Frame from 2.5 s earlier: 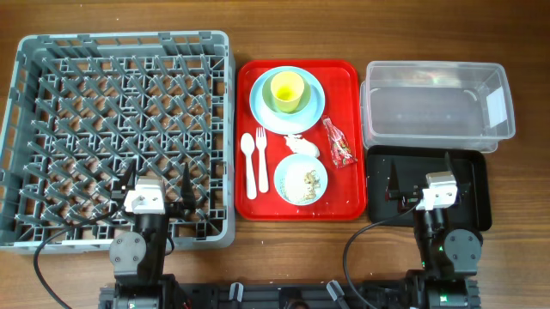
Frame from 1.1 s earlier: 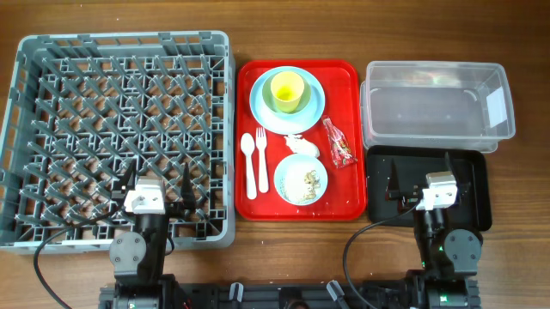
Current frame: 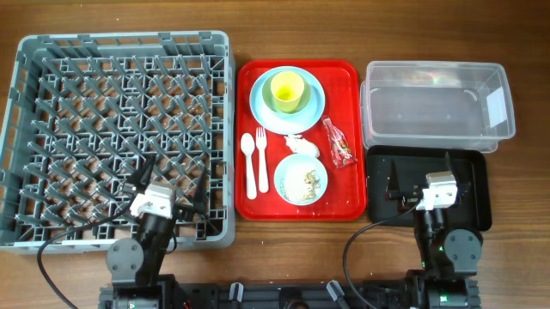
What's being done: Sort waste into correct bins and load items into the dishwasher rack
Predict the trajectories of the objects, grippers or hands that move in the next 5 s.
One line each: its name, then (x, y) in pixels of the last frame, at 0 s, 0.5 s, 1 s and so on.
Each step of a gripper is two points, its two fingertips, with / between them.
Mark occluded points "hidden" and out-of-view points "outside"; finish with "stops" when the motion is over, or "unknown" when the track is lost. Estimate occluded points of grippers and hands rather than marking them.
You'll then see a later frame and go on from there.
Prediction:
robot's left gripper: (156, 154)/(203, 167) (142, 134)/(195, 152) (177, 126)/(197, 123) (225, 155)/(232, 154) (276, 172)/(277, 172) (279, 191)/(282, 190) (278, 189)/(279, 189) (261, 164)/(265, 163) (259, 154)/(267, 153) (257, 156)/(259, 156) (262, 155)/(266, 155)

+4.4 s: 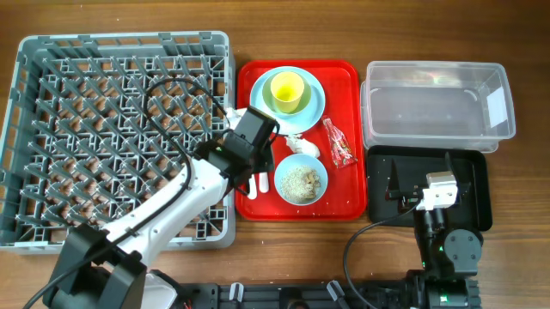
white plastic fork: (262, 159) (262, 159) (262, 159) (262, 159) (262, 159) hidden hidden (220, 146) hidden (221, 148) (221, 148)
robot's left gripper: (252, 153)/(259, 152) (261, 156)/(264, 155) (263, 147)/(271, 147) (262, 156)/(266, 156) (259, 156)/(265, 156) (264, 151)/(264, 151) (215, 128)/(215, 128) (209, 134)/(214, 134) (207, 127)/(213, 127) (263, 172)/(266, 172) (250, 169)/(257, 168)

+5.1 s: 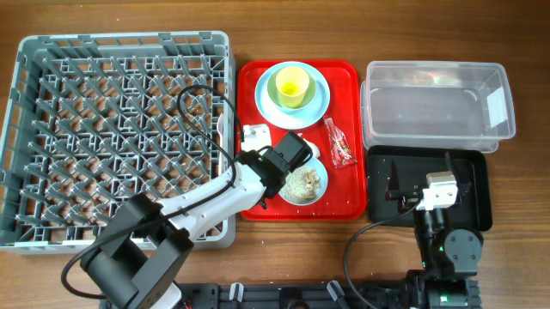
robot's left gripper: (251, 167)/(257, 166) (247, 168)/(252, 168) (254, 162)/(255, 162) (243, 142)/(243, 142) (203, 147)/(203, 147) (205, 149)/(214, 149) (202, 141)/(225, 138) (167, 158)/(212, 150) stops
robot's right gripper: (394, 160)/(444, 154) (394, 160)/(444, 154) (394, 160)/(444, 154) (394, 160)/(444, 154) (394, 160)/(444, 154) (394, 160)/(444, 154) (394, 160)/(444, 154) (394, 159)/(444, 154) (401, 154)/(457, 139) (355, 133)/(363, 133) (271, 193)/(282, 189)

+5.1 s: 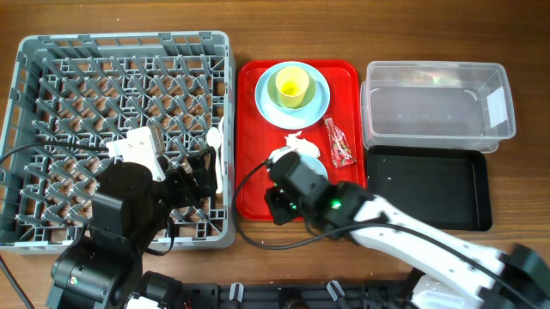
light blue bowl: (301, 179) (301, 179) (301, 179) (301, 179) (306, 177) (317, 172) (399, 165) (417, 170) (422, 169) stops
rice and food scraps: hidden (302, 184) (302, 184) (302, 184) (302, 184) hidden (431, 175) (428, 195) (427, 199) (434, 201) (434, 200)
robot's right gripper: (267, 197)/(279, 192) (267, 189)/(279, 182) (275, 193)/(281, 189) (272, 190)/(281, 185) (279, 194)/(282, 192) (288, 193)/(289, 193) (388, 158)/(388, 158) (423, 162)/(423, 162) (441, 161)/(441, 161) (449, 158)/(448, 158) (445, 161)/(445, 161)

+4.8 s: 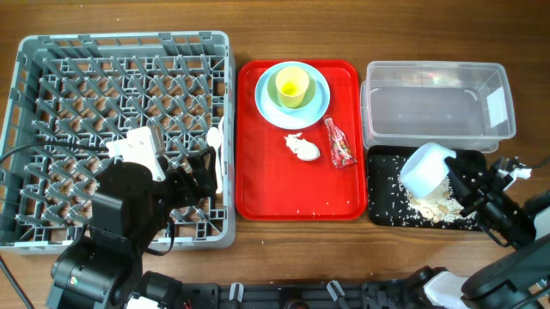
light blue bowl: (426, 170) (422, 166) (416, 164) (393, 157) (313, 178) (266, 190) (268, 188) stops
robot's right gripper: (446, 160)/(446, 160) (439, 155)/(439, 155) (432, 153)/(432, 153) (400, 133)/(400, 133) (257, 186)/(257, 186) (278, 154)/(306, 148) (299, 147)/(324, 141) (301, 154)/(313, 151) (399, 93)/(405, 94) (407, 116)/(445, 126) (333, 133)/(350, 131)

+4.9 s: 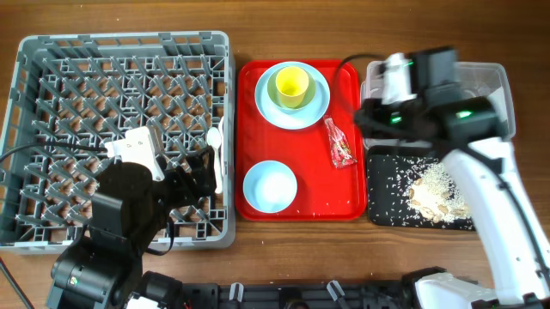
red candy wrapper: (339, 144) hidden (324, 154) (324, 154) (320, 152) (319, 152) (320, 153) hidden hidden (326, 160) (325, 160)
robot's right gripper: (355, 119)/(372, 119) (321, 142)/(340, 140) (306, 153)/(308, 152) (319, 132)/(338, 129) (315, 149)/(332, 149) (316, 151)/(334, 154) (297, 139)/(298, 139) (303, 156)/(307, 157) (322, 175)/(333, 173) (313, 164)/(339, 162) (319, 144)/(342, 157)

